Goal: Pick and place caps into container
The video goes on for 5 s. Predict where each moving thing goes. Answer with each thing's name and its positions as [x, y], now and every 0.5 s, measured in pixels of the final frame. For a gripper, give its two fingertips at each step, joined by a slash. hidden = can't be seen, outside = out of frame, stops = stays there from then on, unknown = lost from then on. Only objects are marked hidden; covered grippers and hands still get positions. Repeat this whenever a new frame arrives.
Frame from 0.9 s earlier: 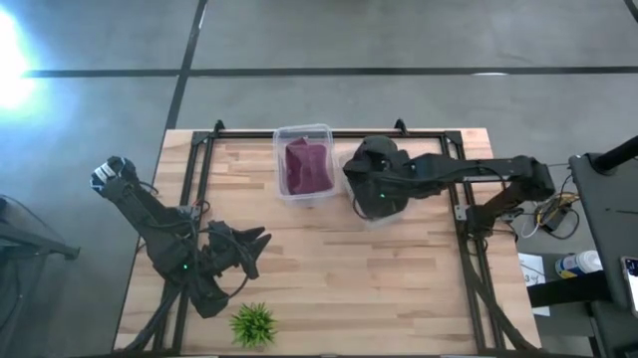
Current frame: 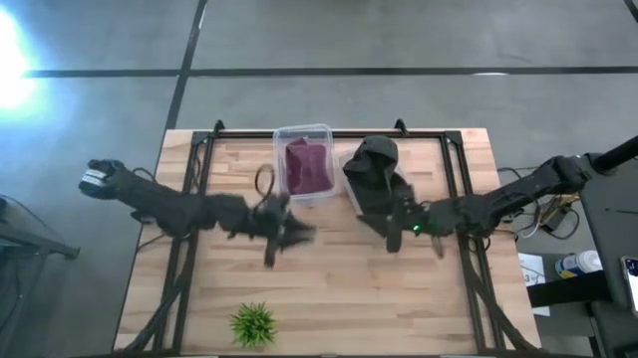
robot's left gripper: [311, 231]/[310, 238] [280, 189]/[279, 195] [257, 196]/[256, 202] [257, 201]/[256, 206] [258, 204]/[257, 209] [249, 211]/[247, 218] stops
robot's right gripper: [356, 219]/[358, 210] [413, 186]/[414, 176] [427, 183]/[430, 173] [424, 178]/[429, 170] [423, 179]/[429, 171] [423, 179]/[429, 171] [423, 179]/[429, 171] [423, 179]/[429, 171] [419, 191]/[422, 181] [409, 212]/[408, 199] [407, 220]/[405, 207]

